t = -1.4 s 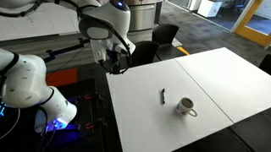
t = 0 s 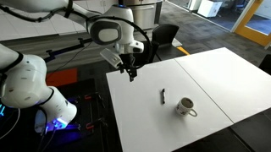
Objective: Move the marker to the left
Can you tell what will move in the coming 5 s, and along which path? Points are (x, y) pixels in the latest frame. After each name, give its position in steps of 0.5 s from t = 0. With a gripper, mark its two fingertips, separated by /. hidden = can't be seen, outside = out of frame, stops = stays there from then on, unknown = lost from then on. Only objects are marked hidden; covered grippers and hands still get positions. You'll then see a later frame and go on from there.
gripper: (132, 80)/(123, 73) (149, 83)/(136, 79) (159, 85)/(146, 84) (161, 88)/(149, 88) (163, 93)/(151, 92) (166, 94)/(154, 93) (166, 93)/(154, 92) (168, 93)/(157, 92) (169, 95)/(157, 94) (168, 96)/(157, 95) (165, 96)/(161, 96)

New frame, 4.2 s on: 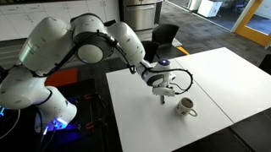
black and white marker: (163, 96) (163, 96) (163, 96) (163, 92) (162, 83) (157, 71) (153, 69) stops
gripper: (168, 96)/(157, 95) (167, 97)/(159, 96) (164, 96)/(162, 96) (165, 94)/(163, 94) (164, 82)/(162, 82) (159, 71)/(157, 71) (153, 69)/(152, 69) (153, 70)/(150, 70) (155, 67)/(148, 67) (157, 62)/(148, 62) (157, 63)/(148, 62)

